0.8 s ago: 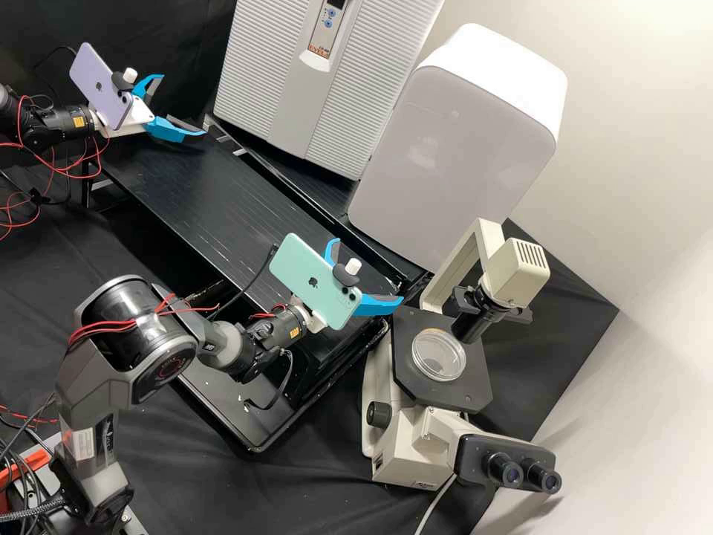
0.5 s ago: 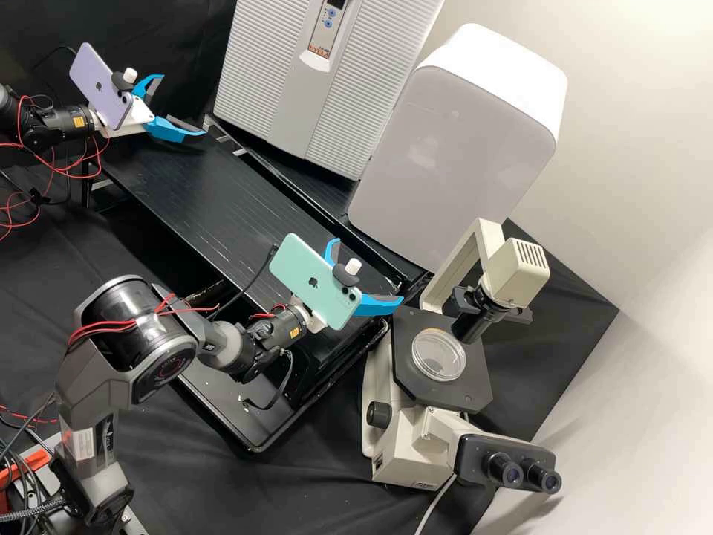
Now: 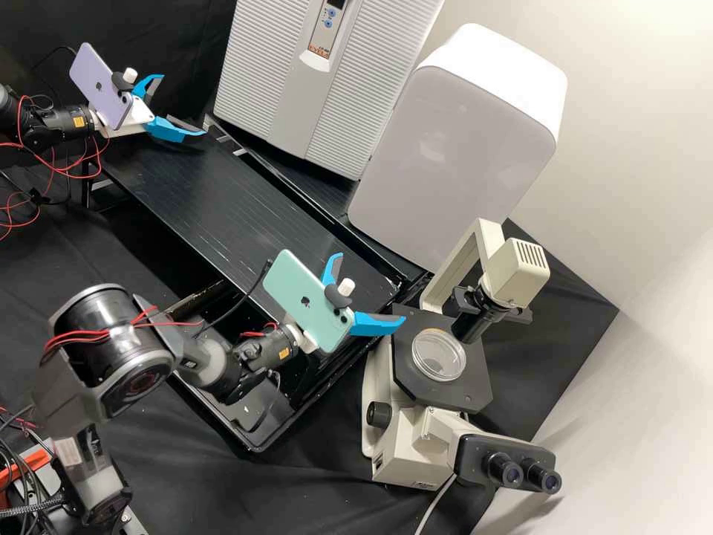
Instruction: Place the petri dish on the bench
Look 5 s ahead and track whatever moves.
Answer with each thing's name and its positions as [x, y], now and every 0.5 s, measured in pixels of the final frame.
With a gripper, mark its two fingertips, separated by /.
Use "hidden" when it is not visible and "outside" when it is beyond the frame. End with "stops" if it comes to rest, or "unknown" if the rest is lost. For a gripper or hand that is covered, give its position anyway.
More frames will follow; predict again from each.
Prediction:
right gripper: [342, 254]/[405, 319] [375, 294]/[433, 377] [391, 307]/[447, 390] [407, 321]/[460, 404] [407, 309]/[461, 388] [407, 313]/[458, 391] [406, 311]/[458, 388] [411, 312]/[463, 389] [417, 314]/[468, 391] [418, 314]/[467, 389] [424, 318]/[467, 383]

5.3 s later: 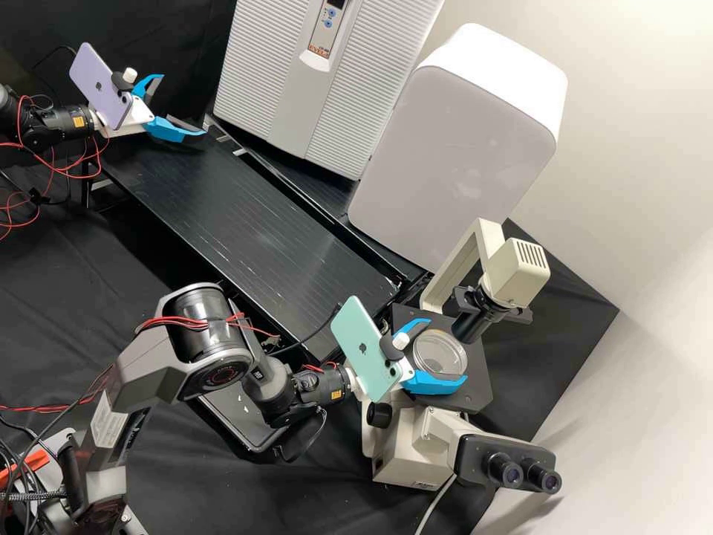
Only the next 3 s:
clear petri dish: [440, 354] [439, 354] [417, 349] [362, 305] [317, 276] [309, 278] [312, 278]
right gripper: [430, 321]/[467, 377] [430, 321]/[466, 376] [409, 314]/[443, 371] [348, 273]/[392, 319] [299, 246]/[349, 284] [290, 251]/[340, 285] [292, 250]/[344, 285]

